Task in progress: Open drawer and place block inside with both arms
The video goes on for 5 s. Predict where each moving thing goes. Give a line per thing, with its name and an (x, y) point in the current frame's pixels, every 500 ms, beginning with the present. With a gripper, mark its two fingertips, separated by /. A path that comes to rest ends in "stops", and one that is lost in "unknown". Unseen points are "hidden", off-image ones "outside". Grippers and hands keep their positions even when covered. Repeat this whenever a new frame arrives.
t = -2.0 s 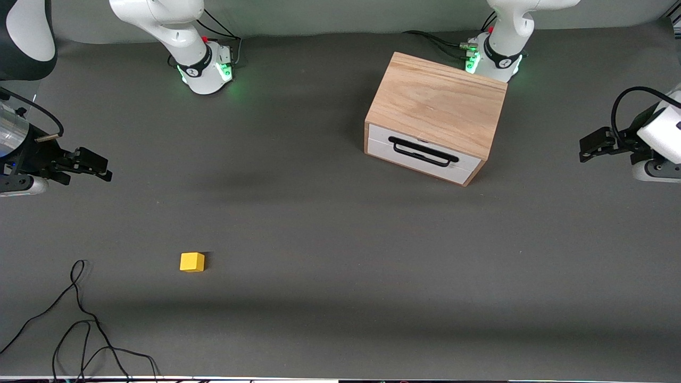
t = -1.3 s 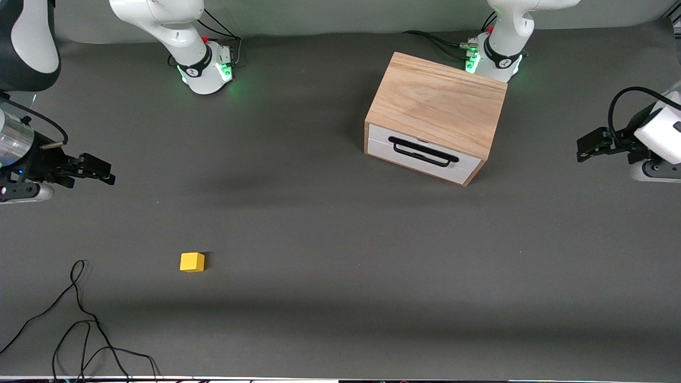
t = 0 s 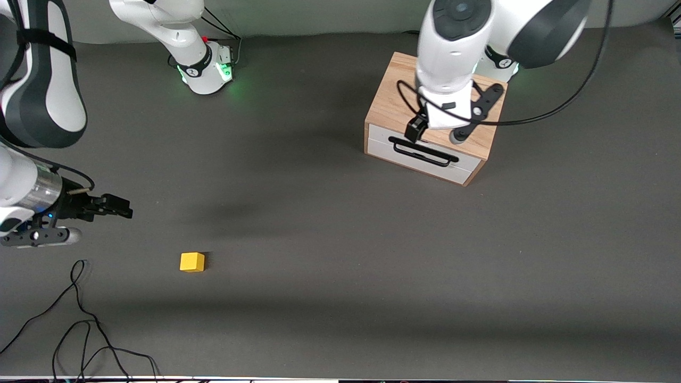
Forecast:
white-fronted wooden drawer: (431, 134) (431, 134) (431, 134) (431, 134) (431, 134) (431, 134) (431, 134) (429, 138) (427, 144) (423, 150) (422, 154)
robot's left gripper: (417, 137)/(441, 107) (410, 154)/(427, 122) (414, 168)/(427, 137) (414, 177)/(425, 148) (412, 180)/(424, 152) (412, 181)/(423, 154) (411, 185)/(423, 157) (410, 188)/(421, 160) (405, 198)/(417, 170) (401, 207)/(412, 179) (398, 212)/(410, 184)
robot's right gripper: (95, 218)/(130, 215) (107, 231)/(143, 227) (112, 234)/(149, 229) (141, 257)/(173, 253) (165, 267)/(193, 264) (171, 264)/(199, 262) (175, 263)/(203, 260) (182, 262)/(202, 261) stops

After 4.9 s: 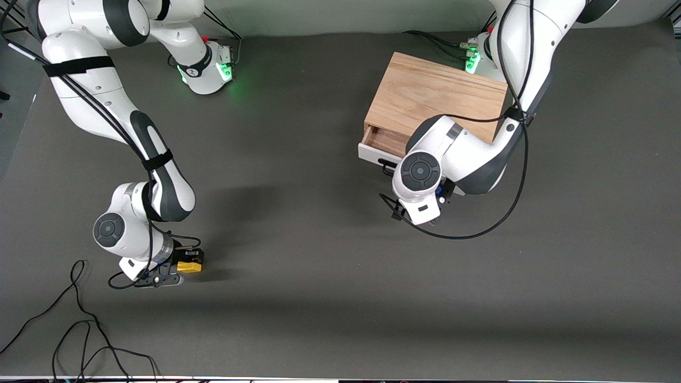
yellow block: (189, 263) (189, 264) (188, 265) (185, 268) (168, 267) (144, 250) (203, 215) (276, 184) (348, 165) (389, 160) (389, 168)
white-fronted wooden drawer: (422, 152) (420, 157) (417, 165) (413, 173) stops
robot's left gripper: (400, 209)/(411, 181) (397, 214)/(409, 186) (393, 223)/(405, 195) (388, 232)/(400, 204) (384, 242)/(396, 214) (395, 244)/(409, 215) (484, 235)/(505, 205) (576, 200)/(608, 179) (597, 174)/(637, 162) (594, 159)/(640, 157) (586, 158)/(633, 160)
robot's right gripper: (184, 262)/(200, 261) (184, 264)/(200, 262) (184, 264)/(199, 263) (181, 266)/(197, 265) (163, 266)/(180, 265) (137, 249)/(158, 247) (180, 215)/(202, 216) (284, 171)/(306, 175) (365, 150)/(385, 153) (385, 157)/(403, 161) (381, 164)/(398, 169)

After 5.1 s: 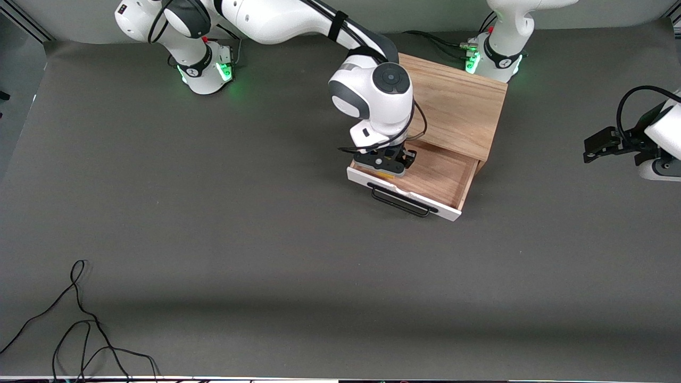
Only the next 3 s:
robot's right gripper: (380, 165)/(397, 170) (382, 168)/(399, 173) (379, 166)/(408, 174) (367, 165)/(402, 173) (278, 188)/(314, 196) (150, 181)/(184, 188) (88, 173)/(124, 174)

